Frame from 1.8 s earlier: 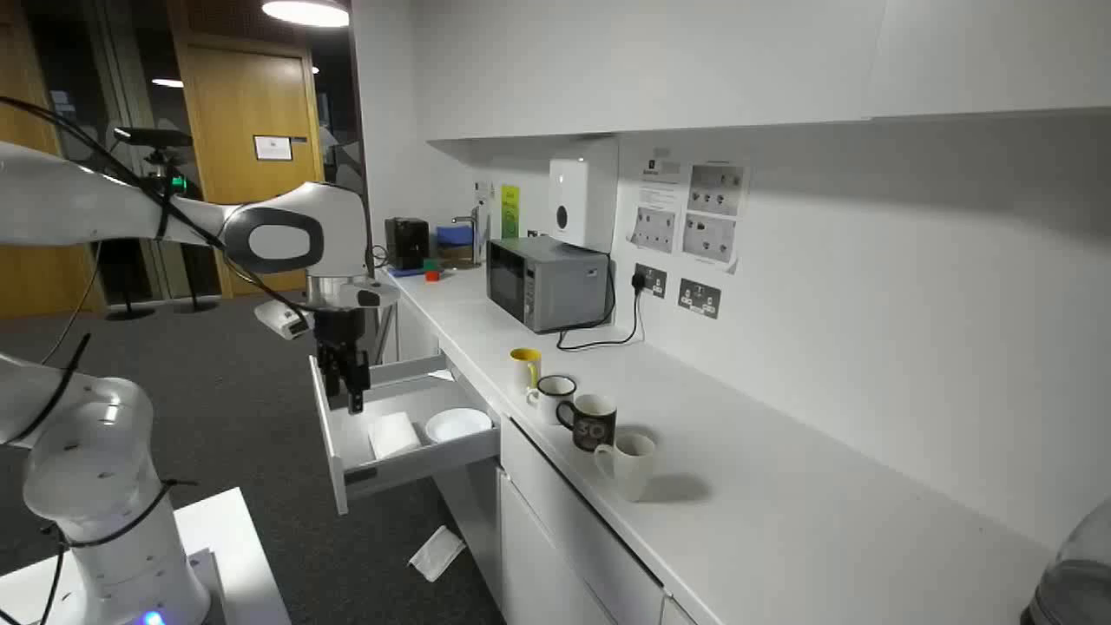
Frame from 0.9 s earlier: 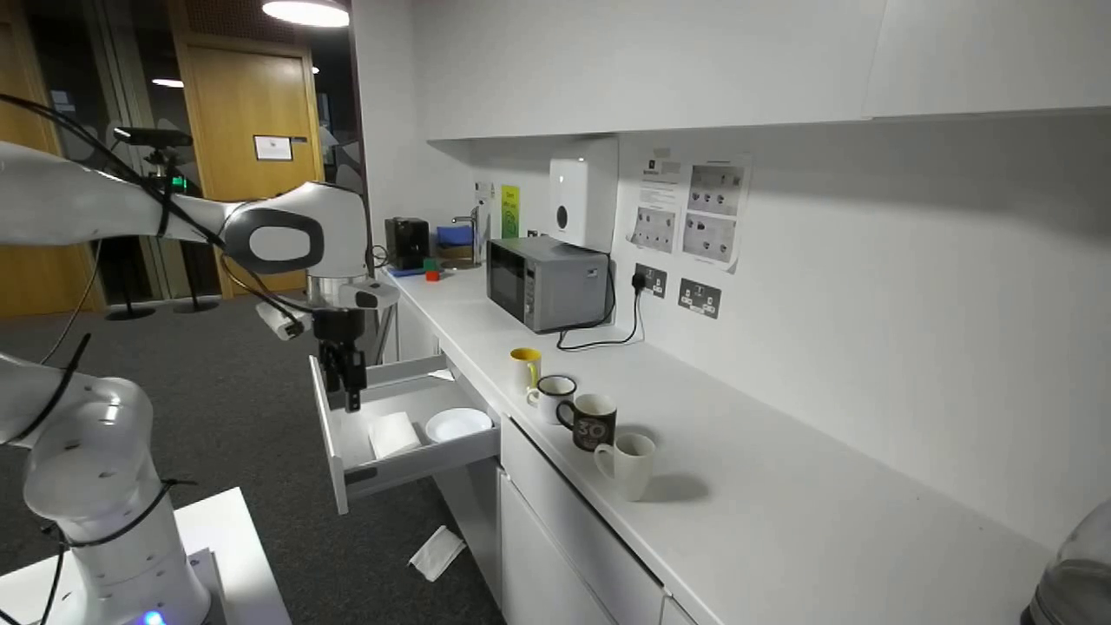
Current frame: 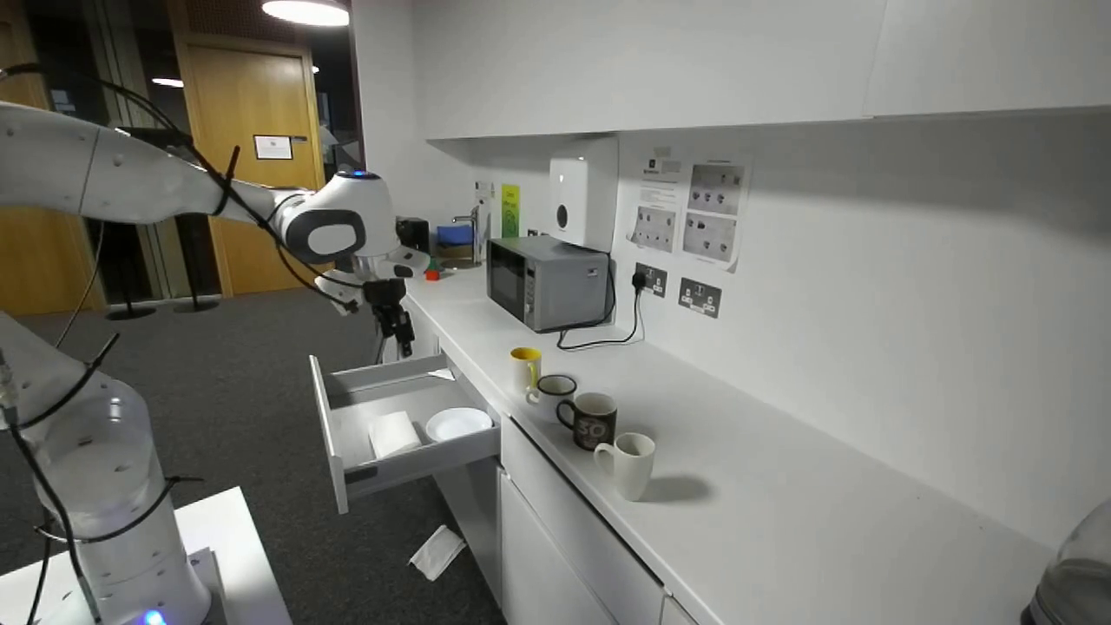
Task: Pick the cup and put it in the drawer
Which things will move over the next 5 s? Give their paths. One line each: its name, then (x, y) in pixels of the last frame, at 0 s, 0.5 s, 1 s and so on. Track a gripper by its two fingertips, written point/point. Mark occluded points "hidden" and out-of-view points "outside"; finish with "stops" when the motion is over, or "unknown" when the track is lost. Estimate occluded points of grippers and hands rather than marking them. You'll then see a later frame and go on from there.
gripper: (408, 357)/(391, 338) (437, 341)/(414, 329) (477, 341)/(448, 334) (500, 349)/(469, 342) (499, 349)/(468, 342) (499, 349)/(468, 342) (499, 349)/(468, 342) (502, 357)/(473, 349) (517, 363)/(488, 355) (530, 364)/(499, 356) (542, 362)/(510, 356)

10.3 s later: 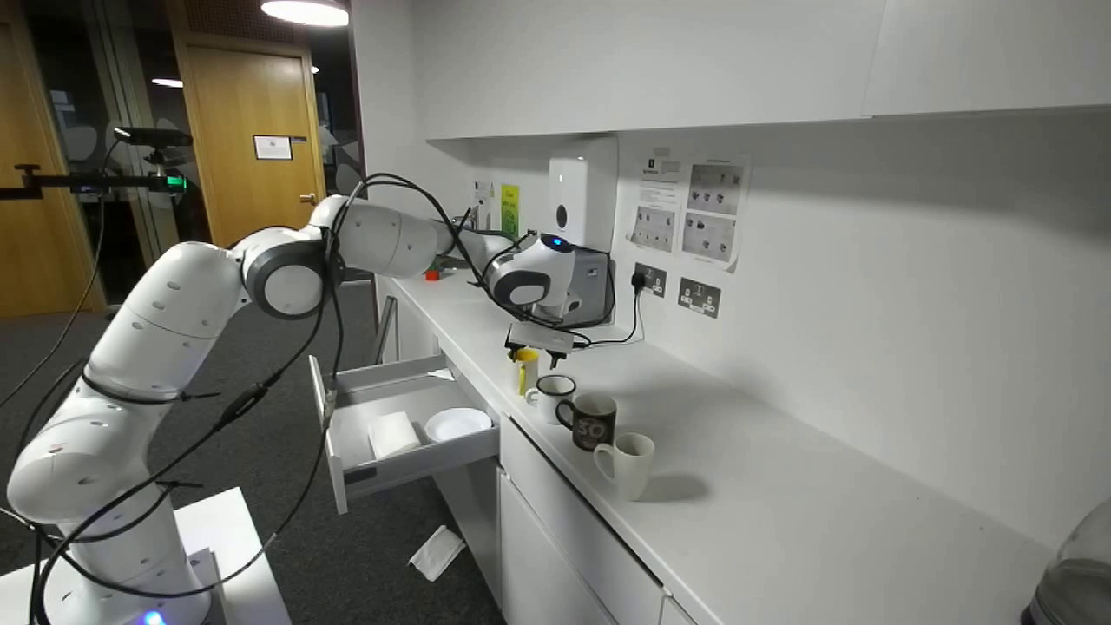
gripper: (551, 369)/(517, 362) (548, 377)/(514, 370) (540, 378)/(506, 371) (536, 374)/(502, 367) (535, 372)/(501, 366) (539, 370)/(505, 365) (542, 372)/(508, 367) (535, 379)/(506, 374) (524, 380)/(516, 378) stops

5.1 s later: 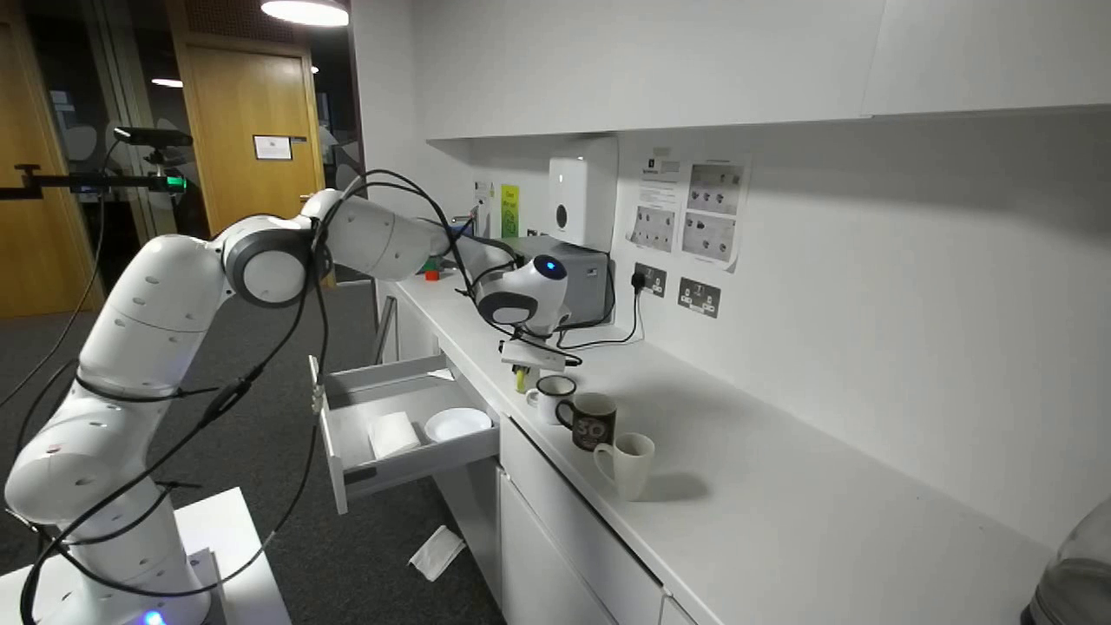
yellow and white cup: (524, 366) (511, 358) (491, 352) (470, 345) (452, 341) (449, 345) (448, 351) (453, 350) (463, 349) stops
gripper: (524, 374)/(517, 373) (511, 366)/(504, 365) (488, 358)/(482, 356) (464, 349)/(458, 347) (445, 343)/(438, 341) (443, 349)/(437, 347) (440, 355)/(434, 353) (448, 352)/(442, 350) (458, 354)/(452, 352) stops

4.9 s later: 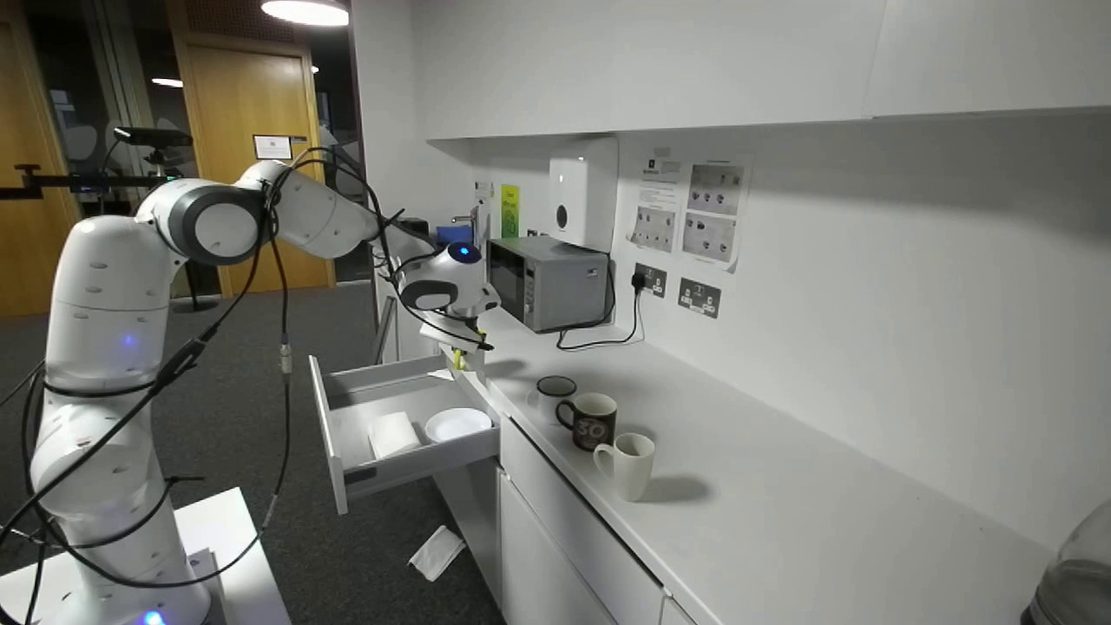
yellow and white cup: (470, 351) (470, 351) (470, 351) (470, 352) (469, 354) (457, 366) (446, 377) (444, 383) (443, 387) (450, 391) (462, 396)
gripper: (464, 354)/(458, 352) (464, 354)/(458, 352) (464, 354)/(458, 352) (464, 354)/(458, 352) (463, 358)/(457, 356) (456, 373)/(450, 371) (441, 381)/(435, 379) (437, 387)/(431, 385) (438, 392)/(432, 390) (447, 396)/(441, 395) (458, 399)/(452, 398)

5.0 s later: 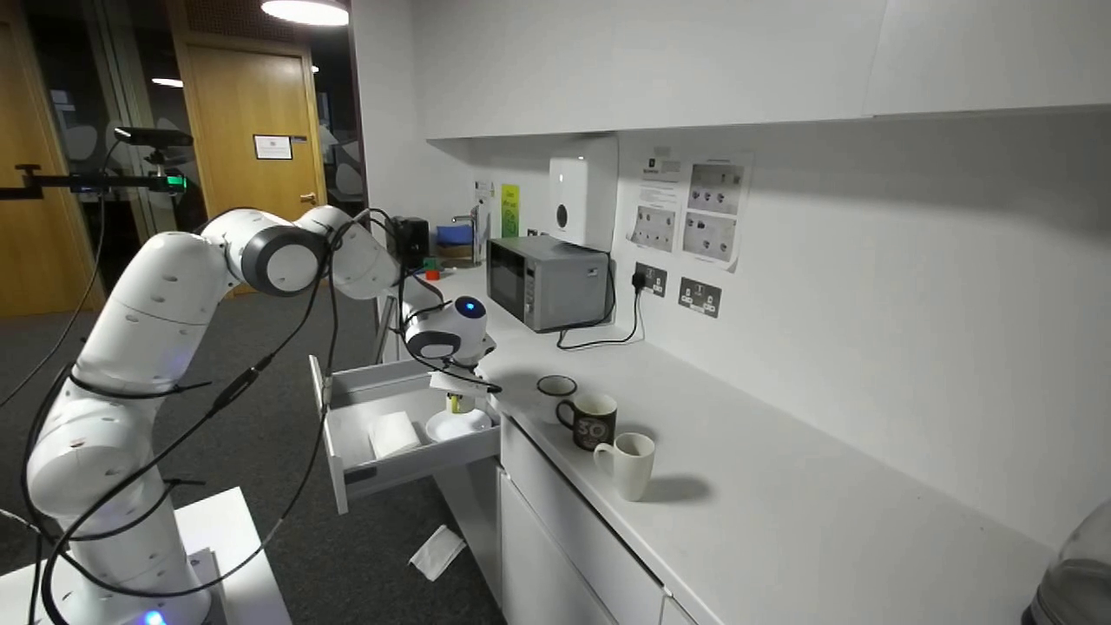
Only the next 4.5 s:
yellow and white cup: (462, 396) (464, 398) (464, 402) (463, 405) (461, 409) (458, 414) stops
gripper: (458, 399)/(452, 398) (461, 402)/(455, 401) (462, 405)/(456, 404) (460, 410)/(454, 409) (457, 410)/(451, 409) (453, 416)/(448, 414) stops

